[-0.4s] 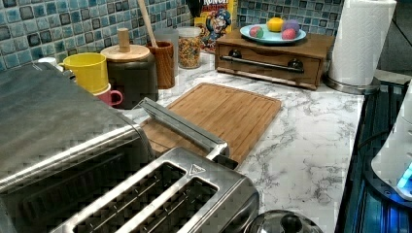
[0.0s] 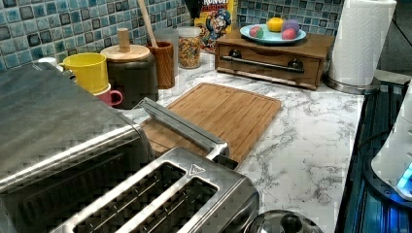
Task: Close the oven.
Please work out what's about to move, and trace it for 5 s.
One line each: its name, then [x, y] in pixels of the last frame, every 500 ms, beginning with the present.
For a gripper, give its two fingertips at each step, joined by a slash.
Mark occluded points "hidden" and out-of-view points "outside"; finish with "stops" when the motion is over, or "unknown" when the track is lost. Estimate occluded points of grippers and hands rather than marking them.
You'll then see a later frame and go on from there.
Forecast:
black robot gripper: [196, 17]/[192, 15] [197, 30]/[193, 27] [197, 42]/[193, 39] [196, 57]/[192, 54] [202, 85]/[197, 82] [197, 98]/[192, 94] [194, 106]/[189, 102] [191, 114]/[186, 110] [188, 119]/[183, 115] [185, 124]/[180, 120] [186, 127]/[181, 123]

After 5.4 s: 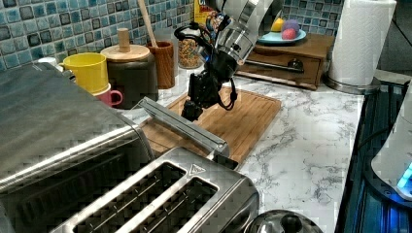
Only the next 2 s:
glass oven door with metal handle: [161, 142] [156, 134] [153, 133] [142, 126] [135, 122]
black robot gripper: [187, 126]/[182, 122] [176, 113]/[171, 109] [172, 111]/[167, 107] [151, 101]/[145, 97] [138, 95]/[132, 91]

